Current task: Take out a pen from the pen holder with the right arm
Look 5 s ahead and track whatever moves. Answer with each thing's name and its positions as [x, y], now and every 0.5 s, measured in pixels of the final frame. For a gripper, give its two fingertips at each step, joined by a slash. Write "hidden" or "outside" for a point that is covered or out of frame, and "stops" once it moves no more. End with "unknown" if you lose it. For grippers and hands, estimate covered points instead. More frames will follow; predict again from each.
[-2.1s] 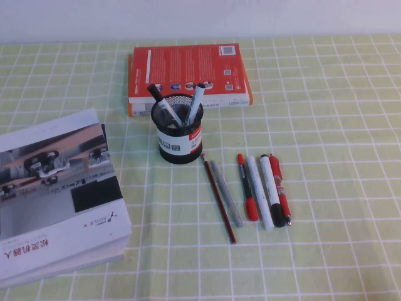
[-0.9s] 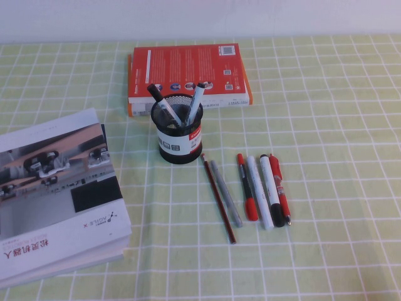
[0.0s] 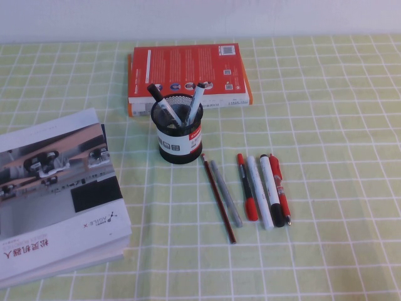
white marker with black cap: [191, 115] [191, 115] [191, 115] [191, 115] [191, 115] [191, 115] [191, 115] [191, 115] [192, 115] [194, 115] [190, 99]
robot's right gripper: outside outside outside [395, 219]/[395, 219] [266, 150]/[269, 150] [217, 107]/[243, 107] [188, 95]/[211, 95] [185, 85]/[207, 86] [189, 84]/[205, 85] [194, 83]/[200, 84] [186, 56]/[192, 57]

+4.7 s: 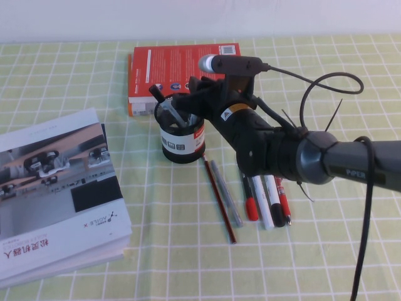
white marker with black cap: [194, 114] [188, 89] [211, 140] [224, 166] [237, 191] [239, 191] [235, 193] stops
robot's right gripper: [194, 82]/[199, 82] [183, 32]/[190, 31] [185, 80]/[191, 77] [230, 147]/[236, 146] [220, 153]/[226, 152] [221, 158]/[227, 157] [216, 158]/[231, 155] [258, 148]/[260, 147] [336, 193]/[336, 193] [355, 197]/[355, 197] outside

